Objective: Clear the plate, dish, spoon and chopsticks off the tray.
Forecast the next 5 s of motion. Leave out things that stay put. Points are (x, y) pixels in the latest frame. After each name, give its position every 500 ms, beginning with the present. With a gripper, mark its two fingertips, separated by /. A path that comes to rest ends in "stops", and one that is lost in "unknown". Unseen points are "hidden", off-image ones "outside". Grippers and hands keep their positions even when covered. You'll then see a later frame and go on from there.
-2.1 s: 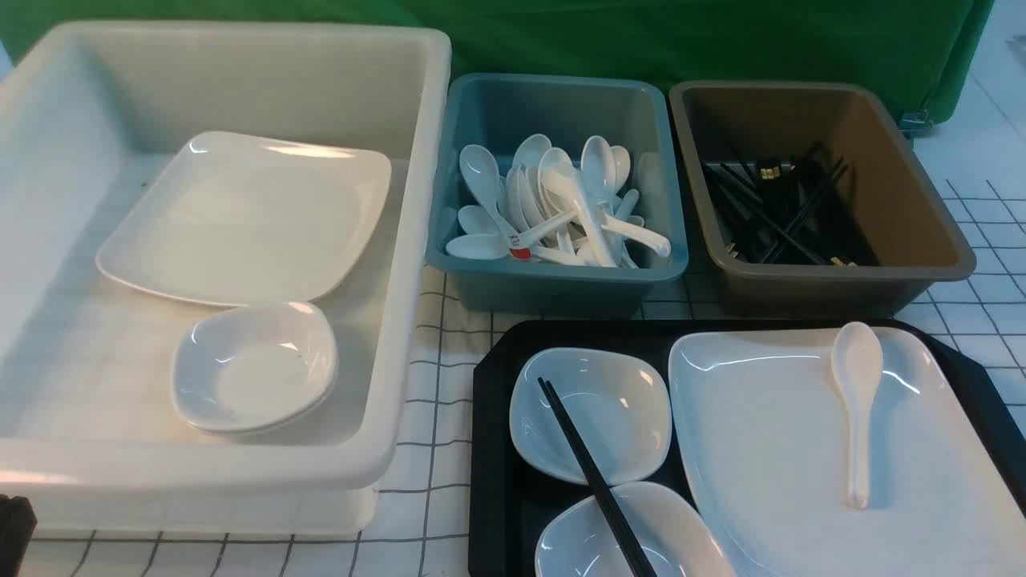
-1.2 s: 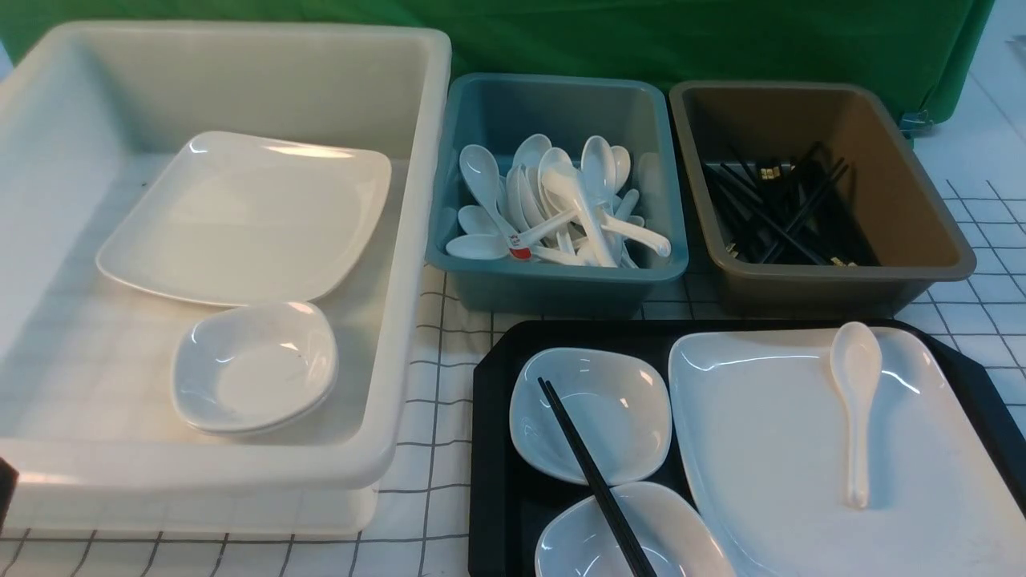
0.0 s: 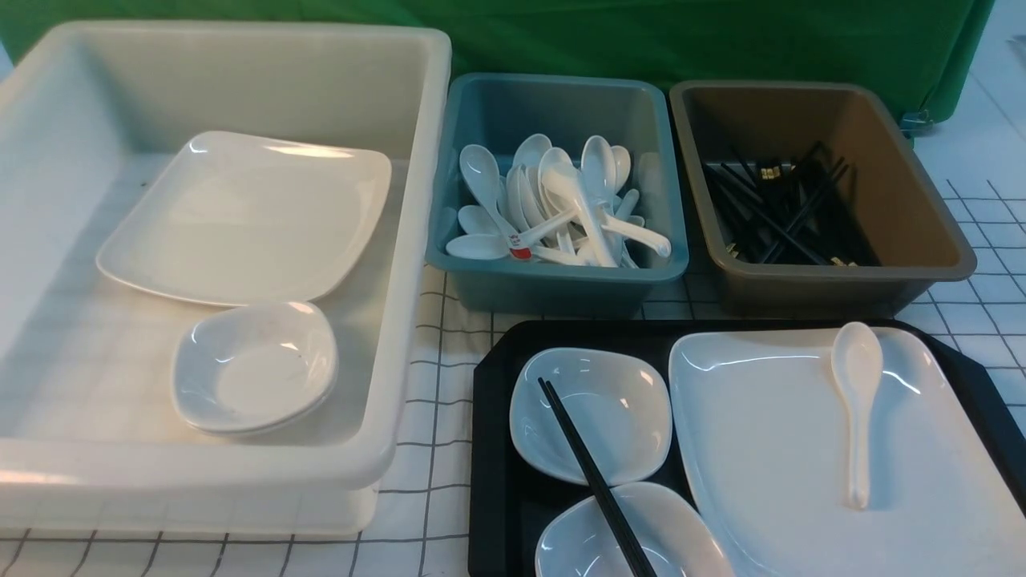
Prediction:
white spoon: (858, 401) (858, 401) (858, 401) (858, 401) (835, 402) (843, 381) (666, 128) (530, 163) (503, 186) stops
robot's left gripper: outside (288, 310)/(289, 310) (635, 343)/(635, 343) (722, 412)/(722, 412) (705, 443)/(706, 444) (647, 324)/(648, 325) (486, 230)/(487, 231) (491, 279)/(492, 280) (459, 369)/(460, 369) (503, 459)/(504, 460) (505, 454)/(506, 455)
robot's right gripper: outside outside (974, 409)/(975, 409) (864, 430)/(925, 438) (840, 442)/(858, 443) (861, 423)/(869, 423) (676, 137)/(684, 137) (590, 153)/(627, 154) (678, 316)/(691, 310) (624, 563)/(675, 523) (635, 572)/(647, 564)

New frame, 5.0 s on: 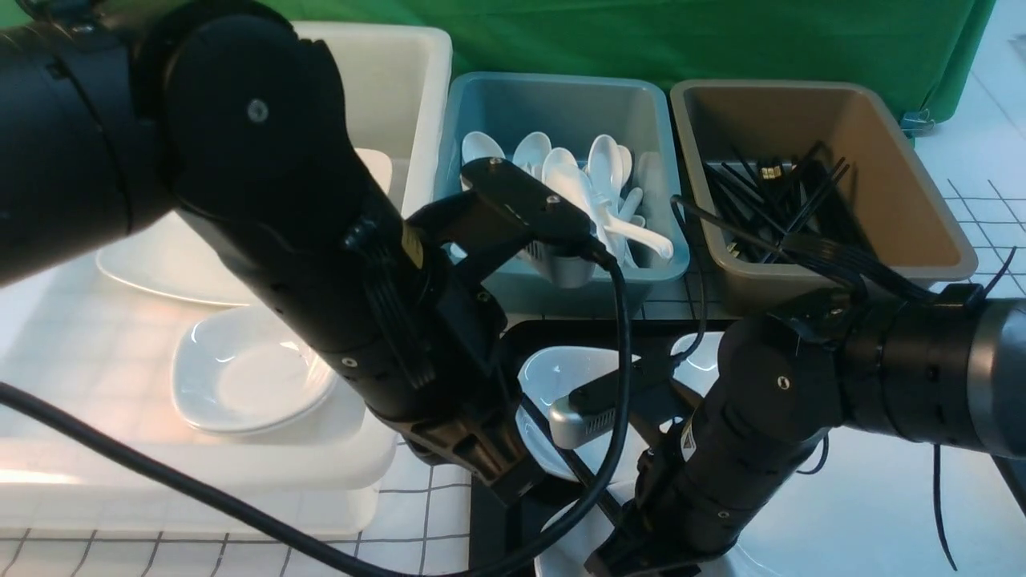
black chopsticks: (592, 484) (720, 342) (873, 139) (814, 125) (768, 200) stops
robot's left gripper: (505, 454)/(506, 455) (530, 414)/(531, 415) (650, 138)/(652, 138) (636, 295)/(637, 296) (601, 500)/(602, 501) (553, 502)/(585, 537) (549, 511)/(587, 556) (563, 528)/(576, 544) (578, 518)/(586, 526) (600, 468)/(604, 473) (605, 436)/(609, 439)
robot's right gripper: (635, 572)/(647, 564) (696, 525)/(709, 516) (870, 149)/(884, 149) (798, 149)/(832, 151) (877, 109)/(878, 109) (942, 308)/(943, 308) (1003, 397)/(1004, 397) (992, 401)/(993, 400) (991, 401)/(993, 399) (991, 401)/(993, 398) (989, 384)/(993, 380)

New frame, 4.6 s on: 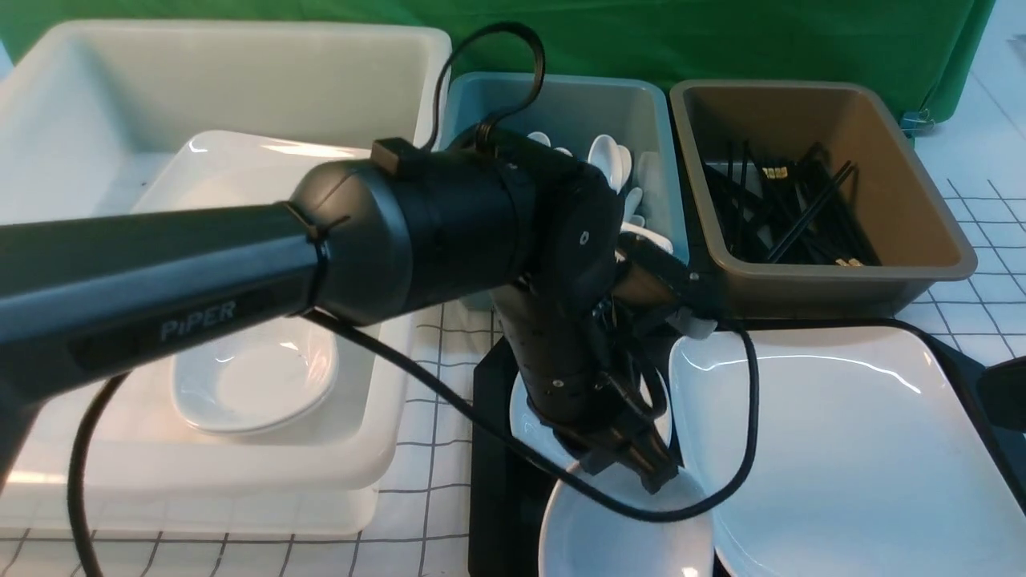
small white dish: (625, 529) (626, 536) (627, 543) (627, 549) (627, 550) (627, 550) (629, 552) (631, 539) (547, 380) (358, 214) (232, 312)
robot's left gripper: (603, 452)/(607, 456) (598, 442)/(602, 445) (579, 478)/(582, 481) (582, 497)/(586, 501) (552, 479)/(592, 519) (559, 495)/(603, 536) (558, 532)/(594, 564) (569, 537)/(580, 546) (587, 351)/(591, 353) (191, 166)/(195, 164) (171, 332)/(176, 329)
robot's right gripper: (991, 401)/(993, 398) (989, 381)/(993, 377) (988, 377)/(992, 372) (987, 376)/(992, 370) (986, 377)/(993, 370) (985, 377)/(992, 369) (983, 378)/(991, 369) (983, 379)/(991, 370) (974, 362)/(982, 354) (886, 270)/(887, 269) (614, 190)/(615, 189)

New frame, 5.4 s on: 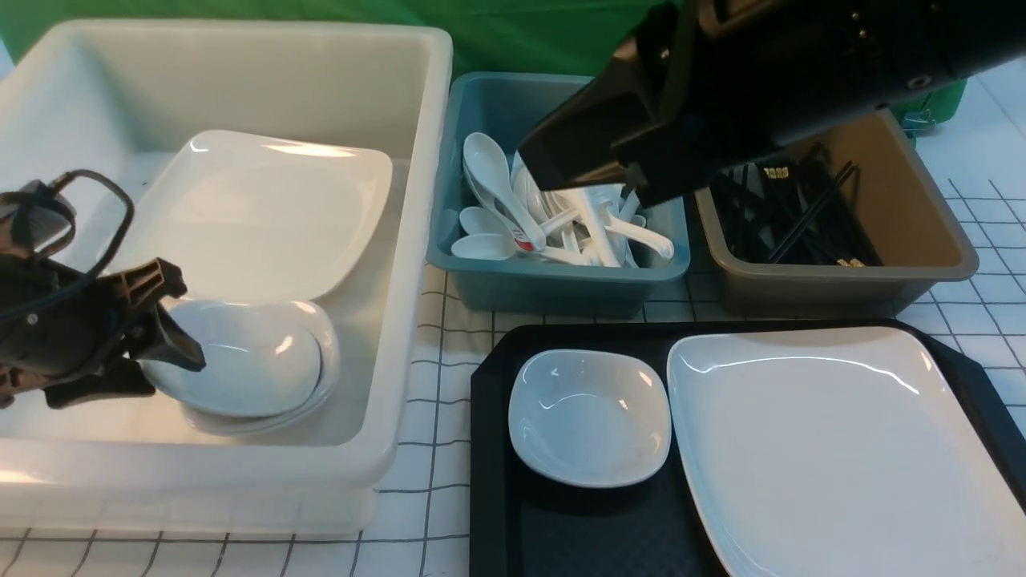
small white dish: (590, 415) (590, 415) (590, 415) (590, 415) (476, 330) (362, 245) (248, 160) (225, 292) (245, 341) (252, 355) hidden
robot's left gripper: (159, 378)/(200, 352) (175, 219)/(186, 216) (634, 454)/(639, 459) (593, 453)/(622, 520) (613, 457)/(618, 467) (639, 238)/(642, 241) (308, 166)/(312, 169) (270, 309)/(273, 311) (293, 337)/(331, 354) (569, 298)/(570, 299) (701, 354)/(730, 364)
robot's right gripper: (540, 162)/(541, 162) (738, 174)/(739, 173) (1013, 226)/(1014, 225) outside (1017, 319)/(1017, 319) (1023, 276)/(1024, 276) (690, 243)/(691, 243) (516, 93)/(517, 92) (549, 86)/(550, 85) (869, 119)/(870, 118) outside

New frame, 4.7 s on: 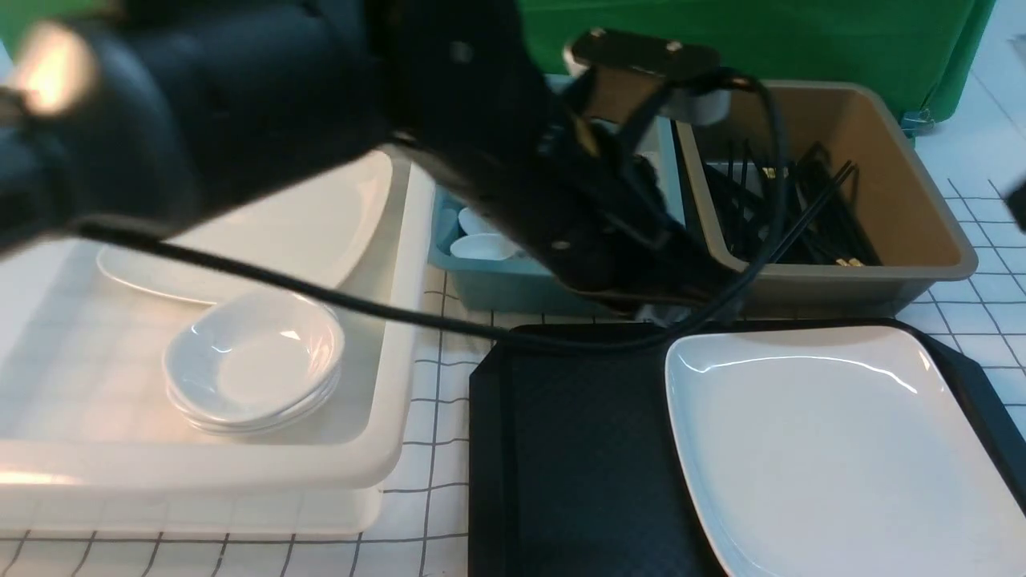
large white square plate: (843, 462) (843, 462) (843, 462) (851, 468) (814, 433) (785, 357) (615, 181) (399, 138) (180, 135) (210, 171) (242, 195)
robot's left gripper: (673, 305)/(674, 305) (673, 374)/(731, 388) (660, 368)/(724, 384) (694, 372)/(715, 377) (722, 290)/(728, 291) (725, 172)/(729, 173) outside outside (1, 98)/(3, 95) (61, 163)/(63, 160) (94, 204)/(107, 190)
robot's right gripper: outside outside outside outside outside outside outside (829, 85)/(830, 85) (568, 143)/(570, 142) (522, 165)/(523, 165) (520, 166)/(521, 165)

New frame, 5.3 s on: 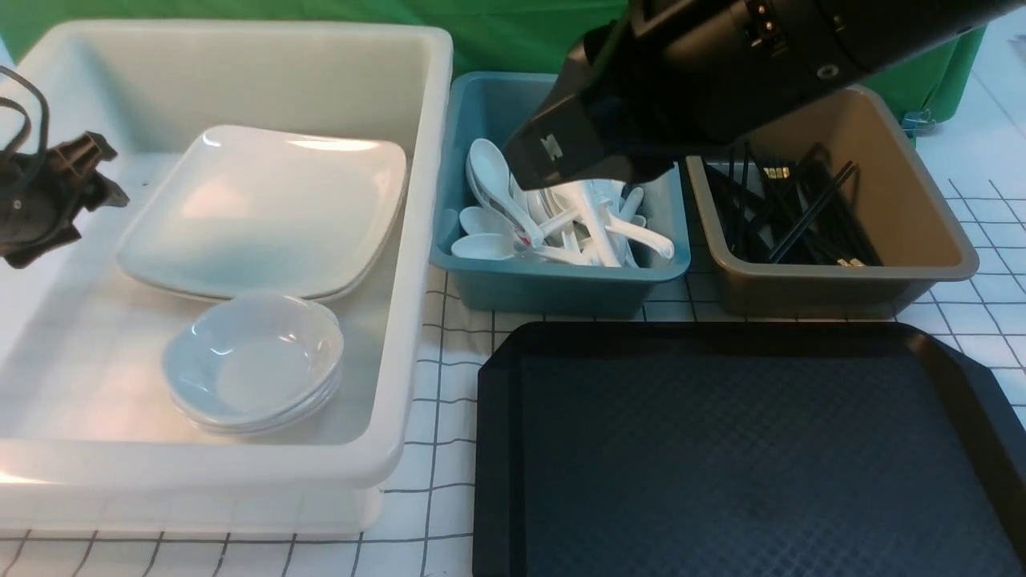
robot's left gripper: (80, 225)/(121, 192) (198, 111)/(208, 107) outside (173, 305)/(173, 305) (168, 362)/(169, 363) (165, 359)/(167, 360) (163, 358)/(165, 359) outside (5, 511)/(7, 511) stops
robot's right gripper: (520, 166)/(521, 165) (521, 33)/(523, 32) outside outside outside outside outside outside outside outside outside

